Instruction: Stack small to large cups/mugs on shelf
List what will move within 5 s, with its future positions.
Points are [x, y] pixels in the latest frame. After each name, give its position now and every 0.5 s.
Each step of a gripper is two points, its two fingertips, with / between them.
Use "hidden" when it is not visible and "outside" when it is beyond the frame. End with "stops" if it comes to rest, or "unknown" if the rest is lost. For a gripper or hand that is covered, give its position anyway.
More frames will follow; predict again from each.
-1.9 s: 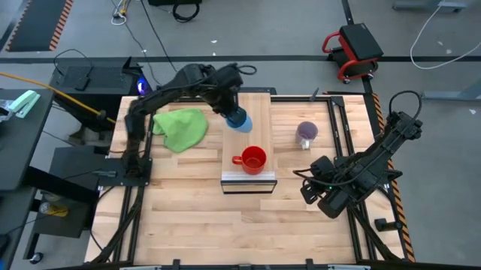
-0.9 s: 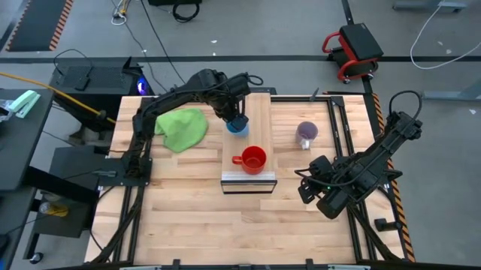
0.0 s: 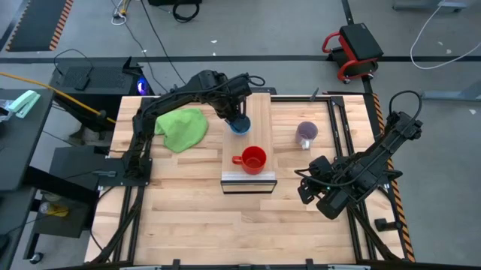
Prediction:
robot's left gripper: [232, 118]/[234, 121] [232, 118]/[235, 121] [231, 117]/[236, 122] [231, 116]/[237, 121] [224, 101]/[229, 105] [211, 108]/[215, 111] [225, 114]/[225, 114] [235, 117]/[235, 117] [239, 118]/[239, 118] [224, 121]/[224, 121] [232, 128]/[232, 128]

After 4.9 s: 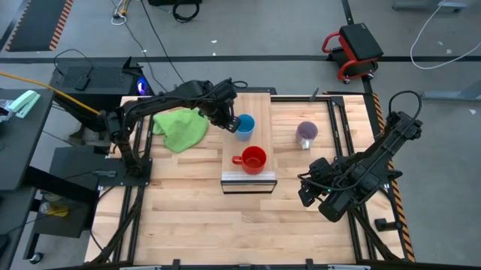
robot's left gripper: [228, 127]/[229, 128] [237, 127]/[237, 127] [241, 128]/[242, 128] [238, 129]/[239, 129] [240, 129]/[240, 129] [227, 124]/[227, 125] [199, 122]/[199, 122] [197, 129]/[198, 130] [201, 138]/[202, 139] stops
robot's right gripper: [302, 182]/[304, 181] [302, 182]/[304, 181] [302, 182]/[304, 181] [302, 182]/[304, 181] [302, 182]/[304, 181] [301, 176]/[303, 175] [306, 136]/[308, 135] [321, 122]/[324, 120] [323, 118]/[329, 115] [316, 134]/[321, 132] [312, 145]/[314, 144]

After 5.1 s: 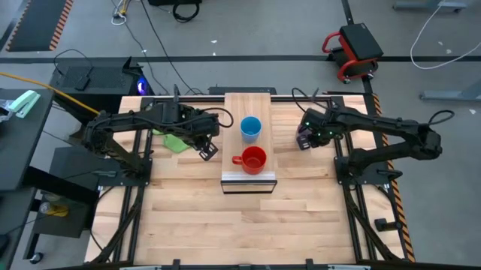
robot's right gripper: [310, 146]/[312, 145] [312, 146]/[313, 146] [302, 148]/[302, 148] [293, 142]/[293, 142] [290, 134]/[290, 134] [281, 128]/[282, 128] [315, 124]/[315, 124] [315, 119]/[319, 118] [315, 119]/[320, 117] [313, 121]/[318, 119] [312, 126]/[316, 125]

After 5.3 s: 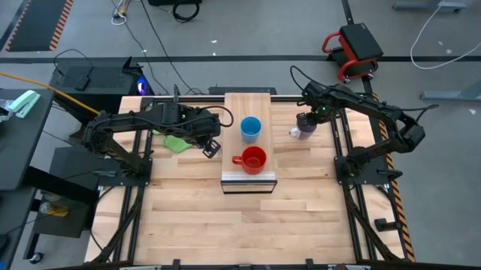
purple mug with white handle: [305, 128] [302, 130] [298, 132] [295, 133] [295, 133] [295, 132] [297, 136] stops
robot's right gripper: [310, 124]/[315, 123] [315, 125]/[316, 125] [313, 134]/[314, 134] [306, 133]/[306, 133] [306, 131]/[306, 131] [306, 130]/[306, 130] [308, 135]/[308, 135] [305, 136]/[308, 135] [304, 130]/[308, 130] stops

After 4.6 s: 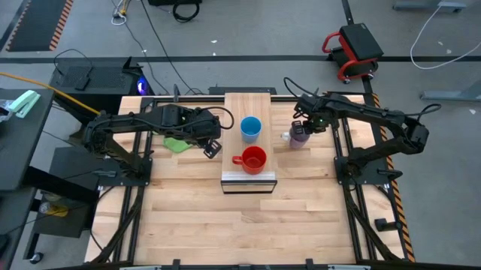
purple mug with white handle: [297, 137] [297, 137] [297, 137] [297, 137] [297, 122] [297, 100] [278, 89] [267, 91] [261, 97] [255, 101] [254, 100]
robot's left gripper: [206, 136]/[207, 137] [206, 136]/[207, 137] [206, 136]/[207, 137] [206, 135]/[207, 136] [203, 131]/[203, 131] [201, 127]/[202, 128] [198, 124]/[198, 124] stops
robot's right gripper: [307, 132]/[311, 132] [306, 132]/[309, 131] [306, 136]/[309, 136] [307, 136]/[308, 136] [305, 123]/[306, 123] [311, 99]/[311, 99] [288, 83]/[289, 82] [273, 92]/[274, 92] [263, 97]/[264, 97] stops

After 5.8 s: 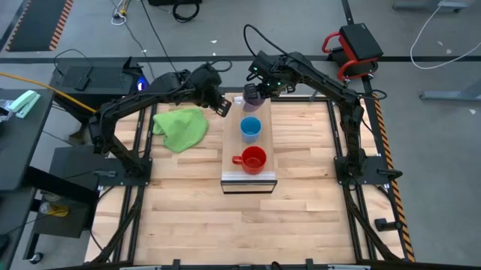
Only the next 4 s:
robot's left gripper: [221, 101]/[223, 102] [227, 103]/[230, 105] stops

